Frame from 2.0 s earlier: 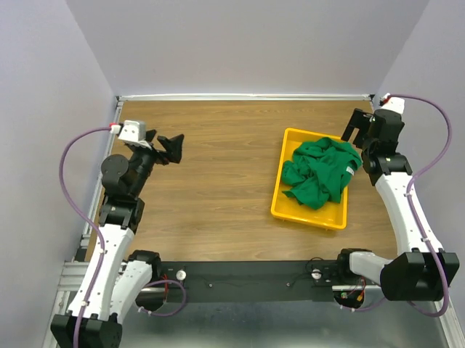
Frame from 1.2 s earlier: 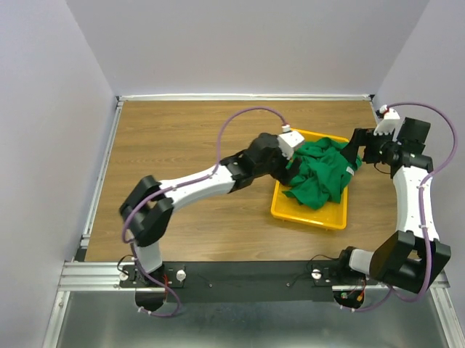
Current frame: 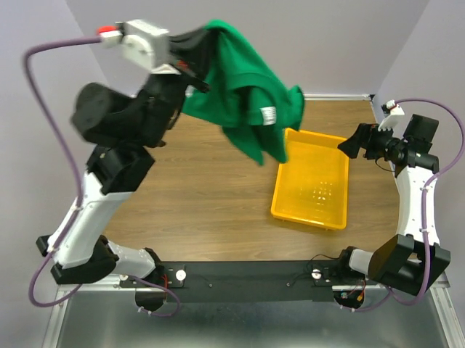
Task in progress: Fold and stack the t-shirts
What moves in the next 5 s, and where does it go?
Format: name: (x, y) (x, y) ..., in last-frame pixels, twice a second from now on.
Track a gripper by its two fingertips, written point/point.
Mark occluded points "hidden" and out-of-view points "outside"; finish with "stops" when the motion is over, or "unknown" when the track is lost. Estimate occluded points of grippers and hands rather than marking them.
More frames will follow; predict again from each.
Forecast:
green t-shirt: (246, 94) (222, 152) (255, 164) (241, 175) (239, 189) stops
yellow plastic bin: (311, 178) (311, 178) (311, 178) (311, 178) (314, 176) (329, 159) (347, 129) (347, 130) (348, 130) (356, 128) (363, 128)
robot's left gripper: (222, 25)/(222, 25) (249, 98)/(249, 98) (241, 131)/(241, 131) (227, 137)/(248, 146) (204, 151)/(227, 156) (203, 157)/(225, 161) (204, 155)/(226, 158) (205, 154)/(227, 157) (202, 158)/(224, 160) (203, 158)/(225, 160) (226, 169)/(244, 178)
robot's right gripper: (340, 145)/(359, 144) (340, 146)/(359, 144) (338, 153)/(357, 150) (344, 163)/(365, 163) (339, 182)/(348, 184) (358, 152)/(359, 152) (370, 124)/(390, 121) (314, 132)/(333, 126) (310, 139)/(321, 139) (328, 141)/(332, 140) (315, 131)/(335, 120)

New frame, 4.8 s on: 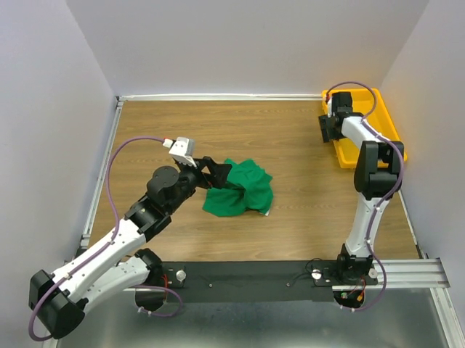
green t-shirt: (239, 189) (239, 189) (239, 189) (239, 189) (250, 170) (257, 126) (274, 104) (263, 121) (213, 159) (187, 202) (183, 207)
robot's left gripper: (210, 160)/(230, 165) (231, 184)/(246, 193) (215, 202)/(232, 201) (204, 214)/(219, 206) (218, 196)/(218, 196) (173, 97)/(173, 97) (178, 58)/(178, 58) (222, 24)/(222, 24) (168, 92)/(168, 92) (124, 134)/(144, 122) (145, 159)/(161, 148)
robot's right gripper: (328, 140)/(346, 136) (289, 158)/(299, 140) (257, 205)/(263, 187) (253, 191)/(253, 190) (264, 176)/(264, 176) (289, 88)/(289, 88) (311, 67)/(311, 67) (318, 66)/(318, 66) (225, 168)/(226, 162) (247, 170)/(257, 157) (228, 193)/(236, 185)

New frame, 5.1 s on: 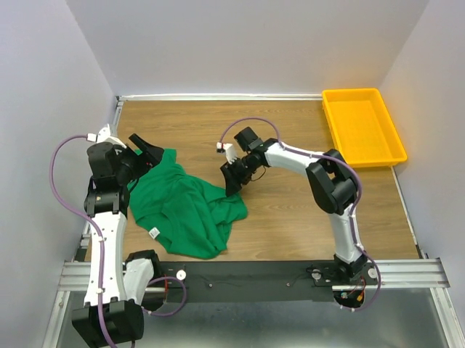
green t-shirt: (183, 207) (243, 174) (279, 154) (267, 158) (238, 168) (209, 178) (197, 181) (192, 182) (226, 163) (234, 158) (236, 166)
robot's left gripper: (146, 160)/(162, 149) (151, 167)/(167, 156) (186, 174)/(201, 166) (241, 192)/(254, 185) (248, 179)/(248, 179) (158, 164)/(172, 155) (159, 170)/(176, 163) (156, 170)/(173, 162) (156, 169)/(173, 161) (166, 175)/(181, 168) (167, 176)/(183, 170)
robot's right gripper: (227, 195)/(232, 190) (292, 140)/(298, 138) (285, 165)/(296, 152) (283, 168)/(297, 160) (293, 165)/(309, 159) (293, 164)/(308, 157) (260, 195)/(267, 183) (264, 193)/(264, 193) (283, 113)/(303, 106) (270, 175)/(283, 165) (282, 163)/(283, 162)

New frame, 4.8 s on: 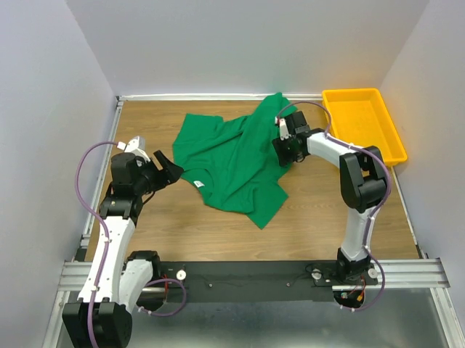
green t-shirt: (234, 158) (240, 178) (243, 190) (243, 190) (243, 190) (241, 190) (234, 190) (229, 185) (230, 181) (240, 166) (256, 151)
robot's left gripper: (167, 175)/(182, 169) (167, 175)/(183, 169) (174, 167)/(188, 162) (236, 207)/(249, 211) (288, 207)/(299, 216) (284, 209)/(284, 209) (210, 167)/(223, 169) (207, 166)/(224, 170) (211, 200)/(225, 201) (212, 193)/(227, 195) (217, 188)/(232, 190)
robot's right gripper: (281, 164)/(292, 159) (281, 190)/(283, 187) (294, 183)/(309, 174) (294, 164)/(308, 157) (314, 166)/(330, 162) (309, 167)/(324, 164) (306, 167)/(320, 164) (269, 202)/(278, 191) (277, 204)/(281, 202) (316, 106)/(338, 97) (289, 170)/(301, 163)

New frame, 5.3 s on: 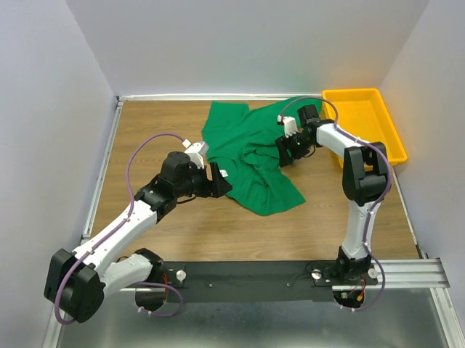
green t-shirt: (256, 151) (264, 152) (274, 157) (262, 162) (239, 167) (216, 172) (211, 173) (218, 177) (233, 191) (248, 209) (251, 212)
robot's left gripper: (217, 185)/(232, 187) (212, 184)/(228, 186) (208, 146)/(225, 143) (206, 137)/(218, 134) (206, 156)/(206, 156) (137, 145)/(153, 138) (142, 156)/(158, 149) (135, 141)/(152, 134) (164, 147)/(178, 141) (174, 149)/(183, 147) (175, 152)/(178, 151)
robot's right gripper: (281, 165)/(292, 159) (308, 175)/(308, 175) (333, 192)/(348, 180) (315, 175)/(328, 169) (312, 172)/(326, 167) (271, 194)/(278, 180) (241, 202)/(245, 185) (244, 204)/(244, 204) (275, 229)/(273, 207) (267, 168)/(278, 158) (269, 159)/(281, 152)

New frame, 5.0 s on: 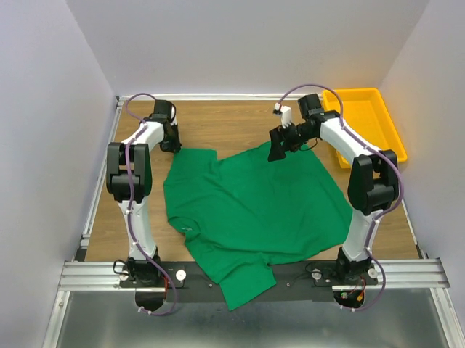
green t-shirt: (251, 212) (251, 212) (251, 212) (251, 212) (251, 212) (251, 207) (224, 118) (221, 72) (241, 133) (248, 194) (248, 187)
robot's left gripper: (175, 152)/(178, 151) (180, 151)/(180, 151) (179, 152)/(179, 152) (180, 153)/(180, 153) (178, 143)/(178, 143) (178, 134)/(178, 134) (147, 58)/(147, 58) outside (101, 27)/(101, 27) (174, 124)/(174, 124) (177, 107)/(177, 107)
robot's right gripper: (269, 159)/(281, 152) (278, 132)/(291, 131) (287, 132)/(298, 132) (288, 133)/(296, 133) (289, 134)/(293, 134) (290, 128)/(290, 128) (310, 63)/(310, 63) outside (380, 15)/(380, 15) (305, 131)/(305, 131) (302, 115)/(302, 115)

